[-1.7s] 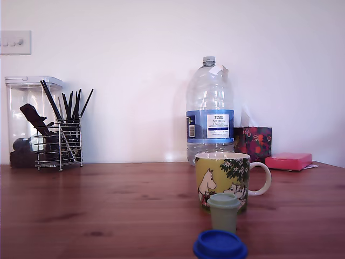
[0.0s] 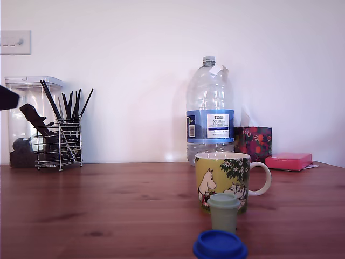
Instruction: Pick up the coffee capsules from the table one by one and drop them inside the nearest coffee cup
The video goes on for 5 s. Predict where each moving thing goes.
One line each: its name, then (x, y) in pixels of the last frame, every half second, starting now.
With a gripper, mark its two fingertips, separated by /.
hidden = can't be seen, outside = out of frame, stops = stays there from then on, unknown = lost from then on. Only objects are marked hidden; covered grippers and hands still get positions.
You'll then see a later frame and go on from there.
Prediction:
blue coffee capsule: (220, 256) (220, 256) (220, 256) (220, 256) (220, 256) (220, 256) (220, 256) (220, 256) (219, 256) (241, 218) (273, 164)
black robot gripper: (18, 102)/(17, 100) (89, 149)/(88, 147) (140, 177)/(137, 175) (169, 185)/(166, 182) (226, 183)/(222, 180) (243, 214)/(237, 211) (242, 239)/(232, 238) (242, 258)/(231, 258) (248, 258)/(241, 258) (271, 220)/(262, 218) (302, 165)/(289, 160)

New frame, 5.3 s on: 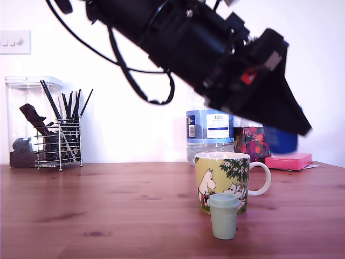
blue coffee capsule: (280, 128) (214, 106) (223, 97) (223, 119) (220, 126) hidden hidden hidden hidden hidden hidden
black robot gripper: (309, 131)/(294, 125) (231, 106)/(217, 105) (239, 95)/(225, 95) (238, 118)/(222, 117) (236, 127)/(218, 124) (234, 130)/(215, 127) (221, 105)/(208, 104) (203, 68)/(200, 68) (184, 79)/(181, 80) (169, 126)/(164, 128) (173, 162)/(167, 163)

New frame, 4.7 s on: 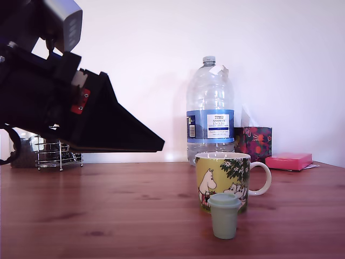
pale green coffee capsule: (224, 215) (224, 215) (224, 215) (224, 215) (224, 215) (224, 215) (226, 214) (249, 200) (272, 187) (261, 124) (230, 106)
black robot gripper: (163, 145)/(157, 148) (180, 173)/(175, 173) (197, 197)/(191, 194) (223, 207)/(210, 200) (251, 218)/(231, 206) (257, 220)/(237, 208) (257, 217)/(244, 209) (279, 200)/(266, 193) (300, 183)/(287, 178) (285, 117)/(268, 118) (250, 101)/(231, 105)

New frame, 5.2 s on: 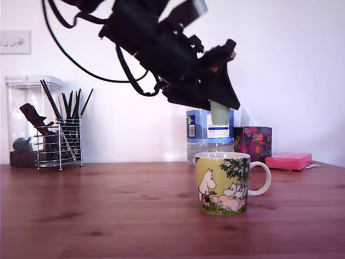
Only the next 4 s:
pale green coffee capsule: (220, 110) (222, 122) (224, 133) (231, 156) stops
black robot gripper: (238, 106)/(219, 110) (240, 120)/(219, 123) (241, 132)/(220, 134) (243, 133)/(220, 137) (238, 133)/(231, 134) (183, 100)/(180, 101) (133, 97)/(130, 98) outside outside

